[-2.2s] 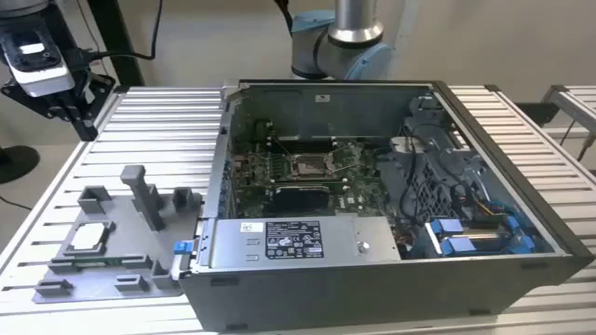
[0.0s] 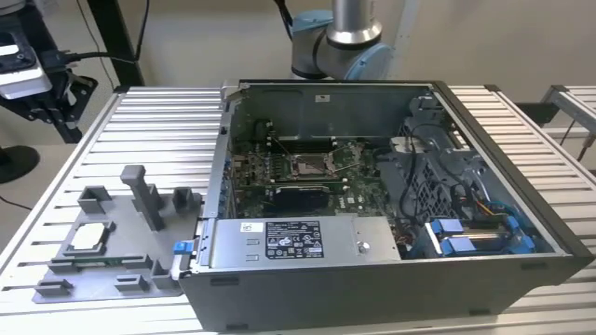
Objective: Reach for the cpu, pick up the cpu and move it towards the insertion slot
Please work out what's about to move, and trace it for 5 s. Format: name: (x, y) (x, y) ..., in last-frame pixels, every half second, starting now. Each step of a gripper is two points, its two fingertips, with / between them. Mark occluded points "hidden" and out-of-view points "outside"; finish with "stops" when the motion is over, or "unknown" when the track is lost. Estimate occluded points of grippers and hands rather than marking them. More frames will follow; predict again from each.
gripper: (70, 143)/(70, 143) (58, 149)/(58, 149) (50, 154)/(50, 154) (47, 157)/(47, 157) (47, 157)/(47, 157) (47, 157)/(47, 157) (61, 153)/(27, 154) (76, 149)/(6, 151) (77, 152)/(8, 155) (79, 157)/(11, 160) (80, 163)/(13, 166)

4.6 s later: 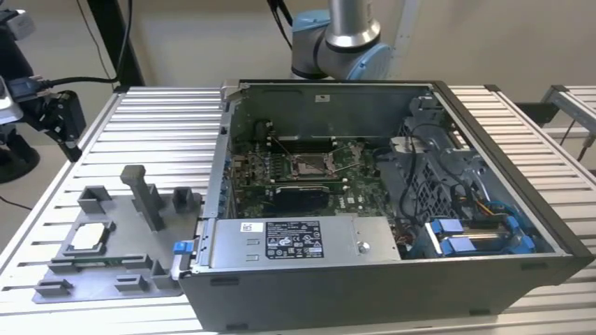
gripper: (79, 158)/(11, 161) (80, 164)/(13, 167) (81, 172)/(14, 175) (83, 179)/(17, 182) (85, 184)/(19, 187) (88, 189)/(23, 192) (90, 193)/(27, 196) (93, 197)/(30, 200) (95, 199)/(33, 203) (98, 203)/(37, 207) (99, 207)/(40, 210)

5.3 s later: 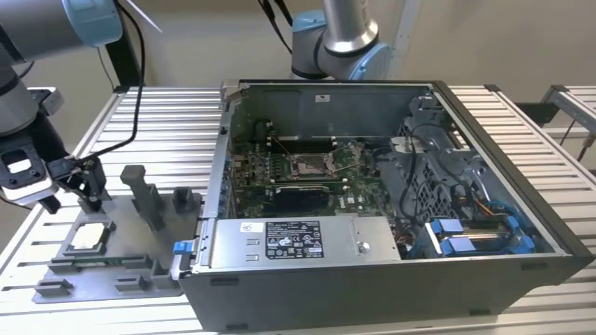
gripper: (99, 209)/(40, 213) (100, 213)/(41, 217) (102, 219)/(43, 223) (103, 224)/(45, 228) (105, 229)/(48, 233) (107, 232)/(50, 236) (109, 234)/(53, 238) stops

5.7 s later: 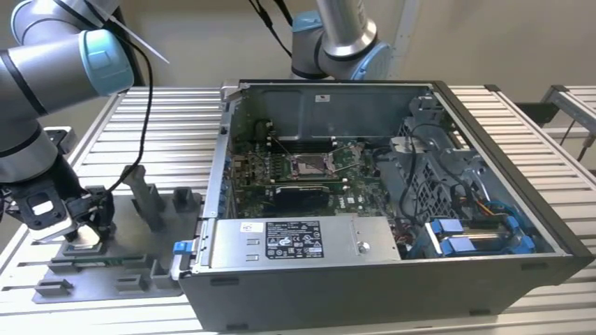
square silver CPU: (88, 236) (88, 235) (87, 234) (84, 232) (82, 230) (81, 228) (80, 227) stops
gripper: (86, 243)/(86, 243) (86, 243)/(86, 243) (85, 241)/(85, 241) (83, 239)/(83, 239) (82, 237)/(82, 237) (81, 236)/(81, 236) (81, 235)/(81, 235) stops

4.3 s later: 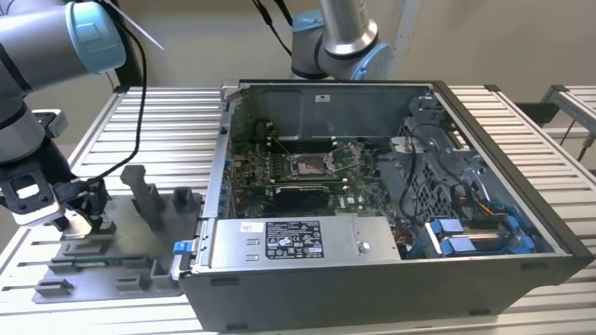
square silver CPU: (76, 224) (76, 224) (76, 224) (74, 222) (72, 220) (71, 218) (68, 215) (64, 210) (61, 206) (57, 201) (54, 197)
gripper: (78, 232)/(78, 232) (78, 232)/(78, 232) (78, 232)/(78, 232) (77, 231)/(77, 231) (75, 229)/(75, 229) (73, 226)/(73, 226) (70, 222)/(70, 222) (66, 217)/(66, 217) (62, 212)/(62, 212) (58, 207)/(58, 207) (55, 203)/(55, 203)

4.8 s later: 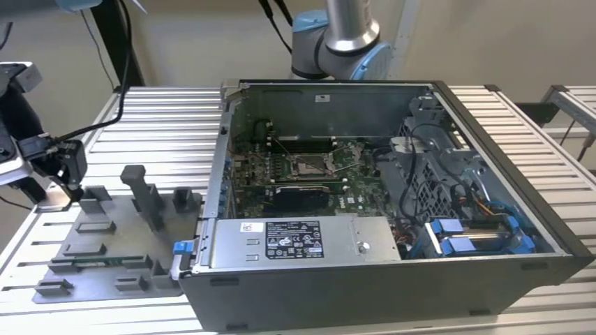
square silver CPU: (55, 198) (53, 196) (50, 193) (48, 190) (46, 188) (44, 186) (41, 182) (32, 172) (23, 160) (16, 149) (18, 148)
gripper: (56, 204)/(56, 204) (53, 201)/(53, 201) (51, 198)/(51, 198) (50, 196)/(50, 196) (49, 195)/(49, 195) (47, 192)/(47, 192) (44, 189)/(44, 189) (36, 179)/(36, 179) (27, 167)/(27, 167) (17, 155)/(17, 155) (16, 152)/(16, 152)

